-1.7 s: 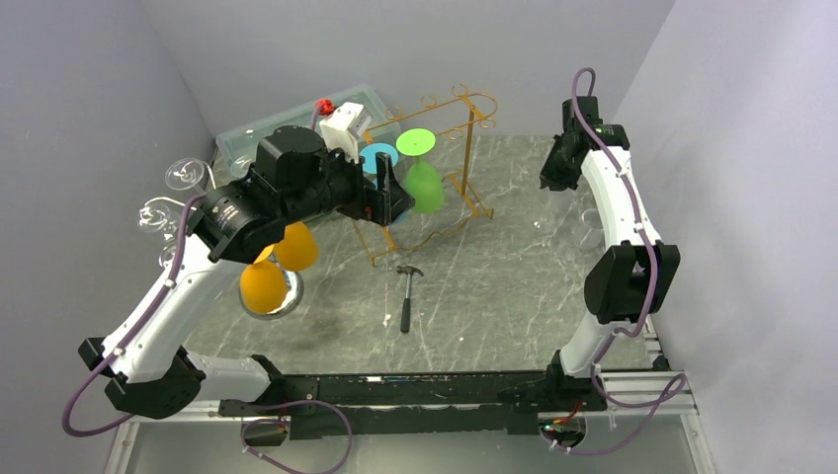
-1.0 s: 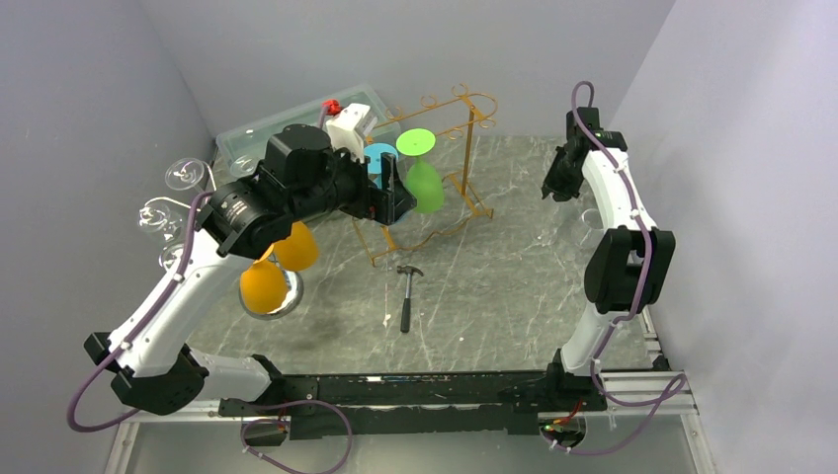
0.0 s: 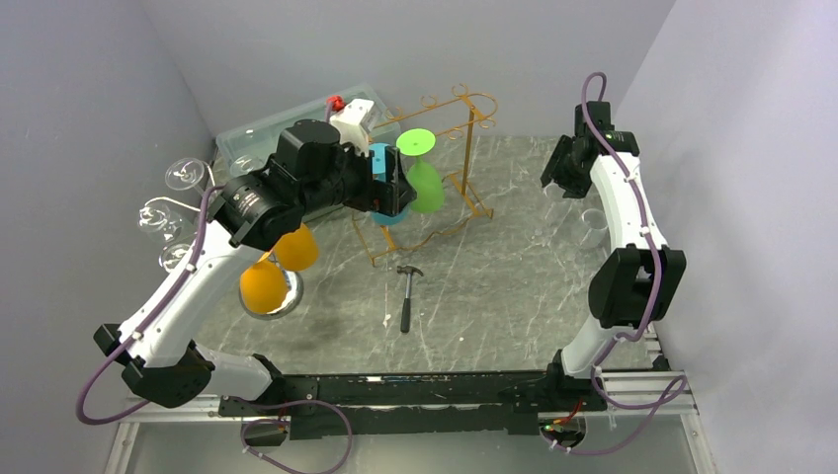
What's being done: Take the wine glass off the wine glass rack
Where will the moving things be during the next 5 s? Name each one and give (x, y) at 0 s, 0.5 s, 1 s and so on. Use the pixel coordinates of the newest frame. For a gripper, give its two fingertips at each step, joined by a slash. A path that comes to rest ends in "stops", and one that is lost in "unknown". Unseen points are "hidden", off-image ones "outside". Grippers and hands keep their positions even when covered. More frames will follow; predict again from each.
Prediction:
robot's left gripper: (375, 183)/(414, 194) (369, 152)/(411, 166) (393, 127)/(433, 148) (394, 126)/(431, 145) (399, 134)/(433, 153) (401, 135)/(434, 152) stops
robot's right gripper: (545, 186)/(564, 195) (548, 173)/(571, 185) (541, 159)/(573, 176) (534, 158)/(570, 174) (534, 159)/(569, 175) (534, 159)/(569, 175) (534, 159)/(569, 175) (533, 160)/(568, 176) (532, 160)/(566, 176) stops

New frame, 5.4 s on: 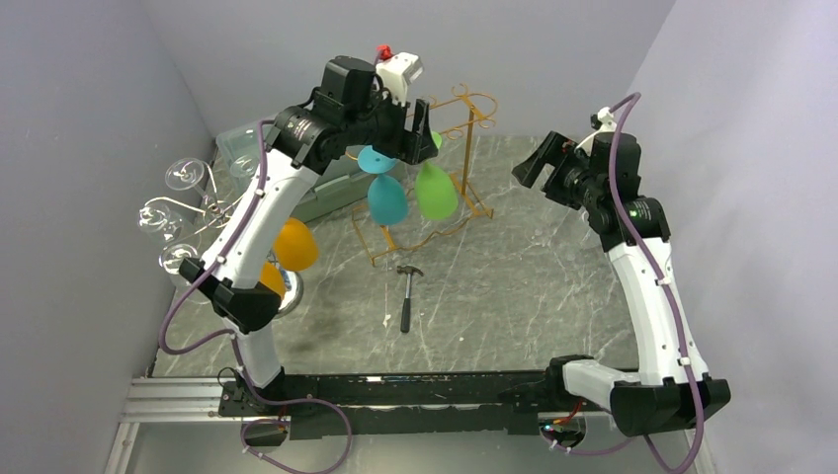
green wine glass: (432, 178) (441, 179) (454, 180) (467, 177) (480, 177) (516, 178) (541, 221) (533, 236) (526, 243) stops
robot's left gripper: (409, 140)/(436, 152) (414, 143)/(441, 150) (419, 143)/(446, 143) (426, 147)/(449, 140) (428, 145)/(445, 131) (418, 151)/(442, 140) (419, 184)/(454, 199) (390, 192)/(429, 211) (375, 188)/(414, 202) stops
robot's right gripper: (515, 170)/(546, 185) (480, 191)/(503, 205) (482, 197)/(495, 213) (487, 187)/(492, 200) (492, 185)/(492, 186) (518, 178)/(518, 178) (535, 215)/(536, 216) (521, 236)/(522, 236) (510, 236)/(510, 236) (507, 236)/(509, 236) (500, 236)/(517, 239)

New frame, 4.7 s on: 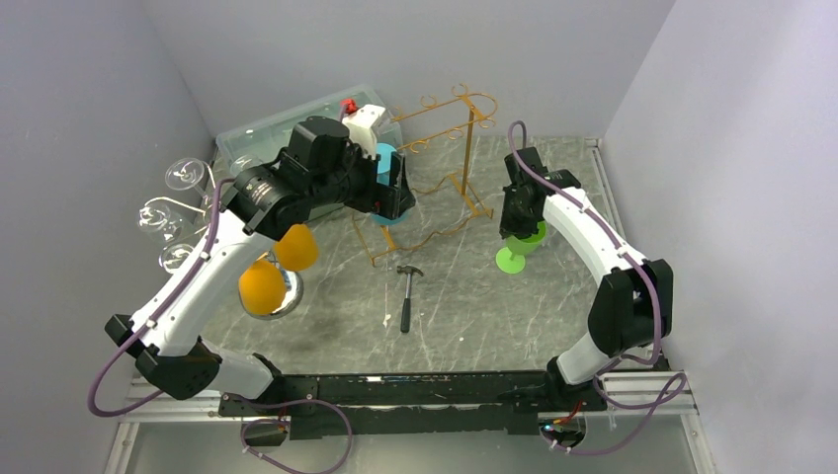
blue wine glass: (384, 186) (384, 186) (384, 186) (384, 186) (384, 186) (384, 186) (386, 186) (390, 185) (393, 190) (400, 202) (406, 217)
robot's left gripper: (375, 188)/(413, 201) (378, 178)/(416, 191) (359, 147)/(402, 159) (355, 145)/(397, 158) (360, 148)/(401, 162) (363, 151)/(401, 164) (367, 152)/(400, 164) (370, 149)/(403, 161) (370, 153)/(403, 165) (375, 165)/(407, 177) (374, 179)/(405, 190)
robot's right gripper: (504, 236)/(511, 238) (500, 230)/(523, 235) (503, 213)/(539, 222) (506, 206)/(545, 215) (508, 205)/(547, 215) (509, 206)/(548, 216) (508, 206)/(547, 216) (507, 205)/(546, 215) (502, 207)/(540, 216) (496, 201)/(532, 211) (486, 201)/(519, 211)

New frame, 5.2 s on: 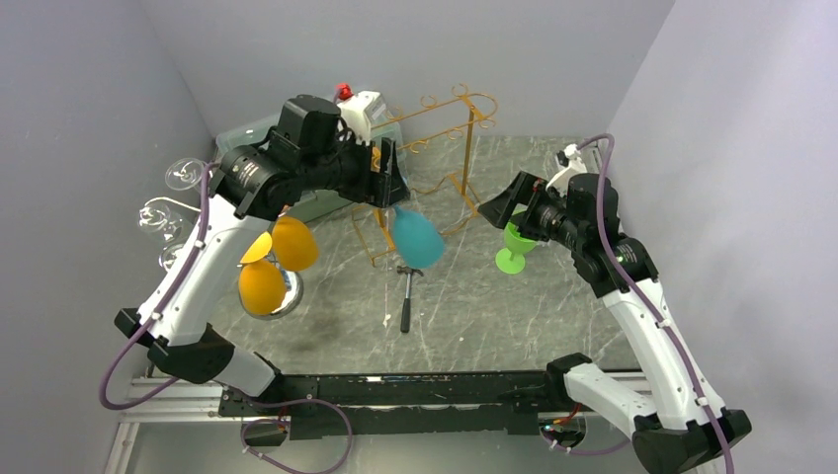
blue wine glass: (409, 224) (419, 233) (426, 236) (431, 238) (433, 236) (438, 232) (445, 225) (454, 219) (491, 239) (535, 267) (560, 282)
robot's left gripper: (378, 186)/(408, 195) (383, 196)/(412, 200) (389, 201)/(417, 202) (389, 202)/(416, 202) (389, 204)/(416, 200) (396, 200)/(419, 192) (398, 201)/(416, 187) (400, 199)/(416, 183) (386, 195)/(410, 184) (376, 193)/(405, 191) (370, 195)/(400, 199)
robot's right gripper: (480, 207)/(510, 217) (469, 225)/(496, 233) (470, 231)/(495, 239) (470, 236)/(495, 244) (464, 242)/(486, 251) (467, 233)/(480, 243) (468, 226)/(472, 232) (473, 215)/(473, 216) (496, 209)/(496, 209) (528, 258)/(529, 258) (549, 273)/(550, 273)

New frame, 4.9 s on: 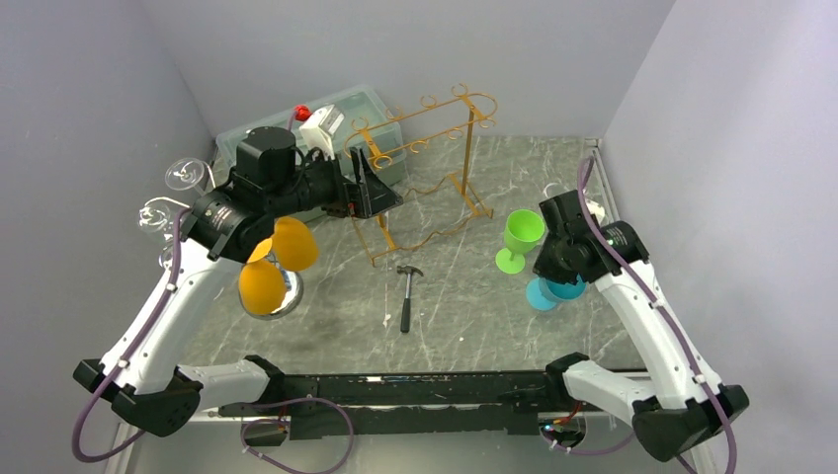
robot's left gripper: (371, 196)/(401, 199) (368, 196)/(399, 201) (365, 197)/(397, 203) (354, 191)/(389, 198) (289, 190)/(336, 191) (242, 201)/(294, 195) (250, 205)/(301, 199) (251, 204)/(300, 197) (258, 202)/(297, 194) (260, 201)/(300, 194) (265, 198)/(305, 194)
robot's right gripper: (543, 273)/(544, 273) (556, 263)/(557, 263) (548, 258)/(560, 263) (550, 237)/(578, 250) (518, 217)/(553, 230) (491, 204)/(527, 213) (488, 203)/(524, 212) (486, 205)/(522, 212) stops

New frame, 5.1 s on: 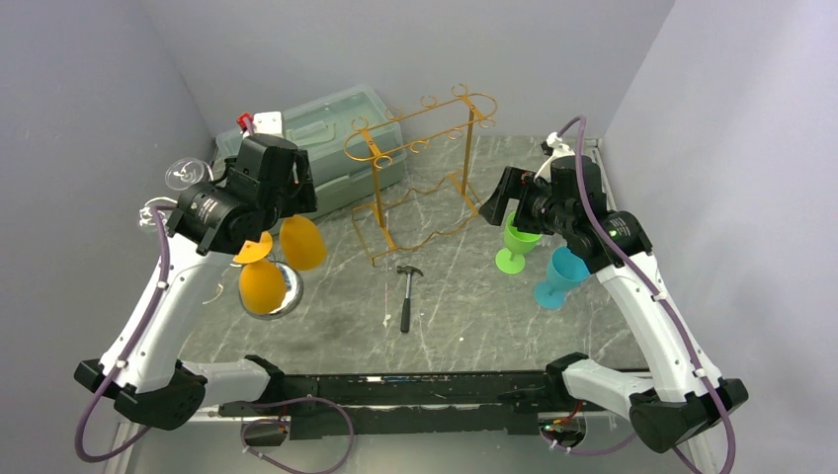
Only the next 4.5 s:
orange wine glass: (297, 229) (294, 232) (286, 233) (279, 230) (279, 220) (286, 212) (306, 208) (340, 210) (379, 217) (396, 216)
robot's left gripper: (265, 198)/(305, 194) (263, 202)/(304, 199) (246, 206)/(288, 201) (242, 201)/(283, 195) (241, 194)/(282, 187) (245, 186)/(287, 179) (268, 179)/(308, 175) (303, 180)/(340, 178) (337, 187)/(366, 178) (350, 197)/(371, 179)
robot's right gripper: (481, 210)/(516, 216) (478, 211)/(513, 217) (475, 214)/(510, 220) (470, 216)/(506, 221) (469, 216)/(504, 221) (466, 215)/(501, 220) (465, 216)/(501, 220) (452, 214)/(486, 218) (424, 220)/(450, 228) (420, 212)/(433, 224)

